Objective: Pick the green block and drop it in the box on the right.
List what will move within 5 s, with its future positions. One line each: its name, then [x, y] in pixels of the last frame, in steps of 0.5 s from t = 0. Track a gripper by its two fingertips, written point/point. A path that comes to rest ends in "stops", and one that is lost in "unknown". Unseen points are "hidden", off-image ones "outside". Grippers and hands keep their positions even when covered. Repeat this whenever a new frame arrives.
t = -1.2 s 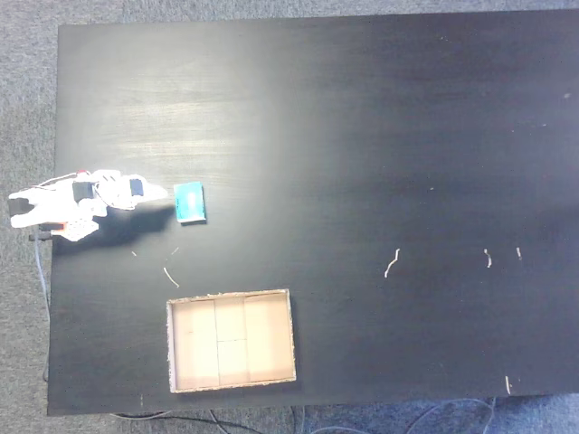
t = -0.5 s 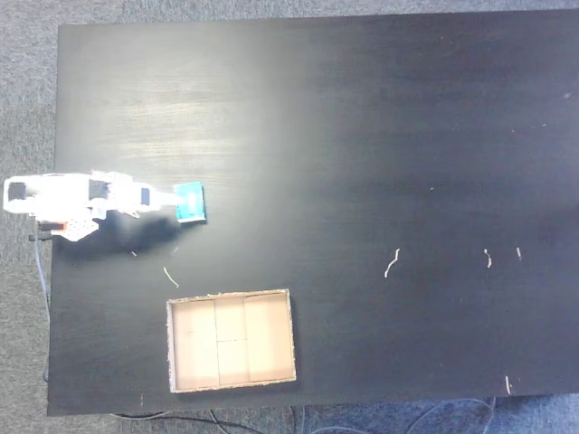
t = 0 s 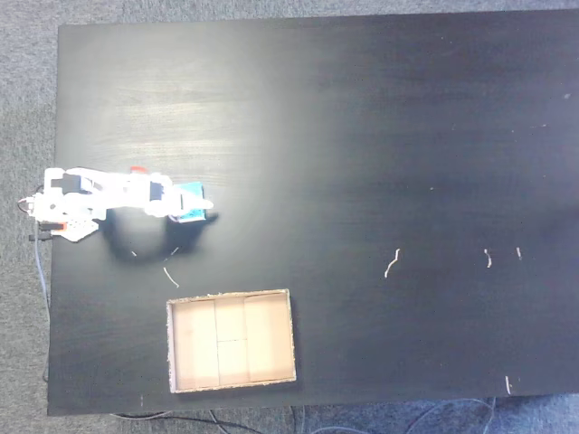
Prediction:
teal green block: [190, 203] [183, 214] [170, 304] [185, 362] [212, 332] [216, 334] stops
gripper: [173, 211]/[137, 210] [180, 212]/[164, 212] [159, 334]/[152, 326] [191, 365]/[181, 357] [196, 333]/[167, 312] [169, 205]/[168, 206] [173, 198]/[173, 198] [172, 193]/[172, 193] stops

